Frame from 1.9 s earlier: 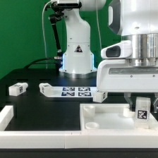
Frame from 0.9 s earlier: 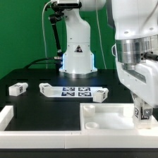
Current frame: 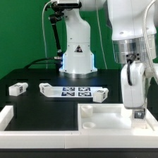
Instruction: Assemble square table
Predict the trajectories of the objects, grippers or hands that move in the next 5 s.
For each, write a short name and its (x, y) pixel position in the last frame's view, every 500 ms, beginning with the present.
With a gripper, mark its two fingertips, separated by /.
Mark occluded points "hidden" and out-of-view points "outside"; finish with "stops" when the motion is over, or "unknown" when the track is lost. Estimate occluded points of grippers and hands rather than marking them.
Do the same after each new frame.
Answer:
gripper: (143, 108)/(142, 114) (143, 103)/(141, 115) (138, 90)/(136, 100) (133, 91)/(133, 100) (112, 85)/(120, 91) (107, 88)/(123, 91) (95, 92)/(116, 95) (89, 92)/(109, 94) (88, 87)/(106, 91) (88, 91)/(107, 95) (91, 91)/(108, 95)

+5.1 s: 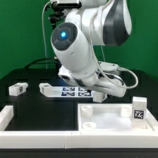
white tagged table leg: (101, 95) (101, 95) (100, 95) (99, 93) (97, 84) (94, 78) (93, 77) (92, 76) (92, 85) (92, 95) (91, 104)
gripper: (92, 92)/(110, 96) (94, 93)/(110, 96) (98, 94)/(105, 95) (98, 94)/(105, 95) (93, 81)/(102, 81) (95, 80)/(103, 81) (90, 70)/(100, 70) (87, 76)/(98, 76) (86, 86)/(98, 86) (83, 97)/(95, 98) (86, 105)/(99, 105)

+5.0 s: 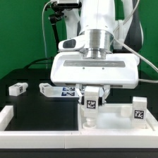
white tagged table leg: (91, 104) (92, 107) (92, 109) stops
gripper: (86, 105)/(99, 105) (85, 108)/(98, 109) (86, 111)/(99, 111) (81, 111)/(104, 112) (79, 110)/(107, 112) (79, 110)/(107, 112) (77, 106)/(105, 107) (79, 110)/(106, 111) (86, 110)/(98, 110) (86, 110)/(98, 111) (88, 109)/(98, 111)

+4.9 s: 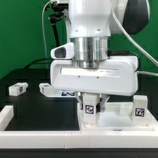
gripper: (87, 110)/(98, 111) (90, 109)/(98, 112) (95, 108)/(95, 113) (93, 108)/(97, 114) (84, 105)/(103, 109) (88, 104)/(109, 105) (95, 103)/(103, 106) (99, 103)/(99, 107) (95, 104)/(108, 109) (83, 104)/(107, 107) (82, 104)/(103, 105)

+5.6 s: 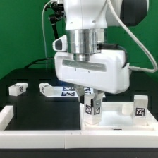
white tagged table leg: (140, 112) (141, 113) (142, 113) stops
white tagged table leg: (93, 110) (93, 111) (93, 113) (93, 114) (92, 114) (93, 114) (93, 114) (92, 114) (92, 114) (94, 114) (94, 114)
gripper: (86, 103)/(93, 106) (90, 103)/(90, 108) (82, 104)/(100, 110) (78, 108)/(106, 109) (85, 108)/(97, 108) (86, 106)/(93, 110) (89, 106)/(88, 110) (85, 105)/(98, 111) (83, 108)/(109, 111) (87, 109)/(105, 111) (88, 109)/(96, 111)

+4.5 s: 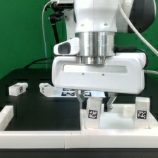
gripper: (87, 109)/(105, 111) (88, 109)/(96, 111) (93, 107)/(93, 112) (94, 107)/(90, 112) (99, 101)/(93, 110) (111, 91)/(108, 100) (113, 91)/(111, 100) (122, 95)/(122, 101) (118, 96)/(120, 102) (97, 104)/(100, 111) (102, 107)/(104, 113)

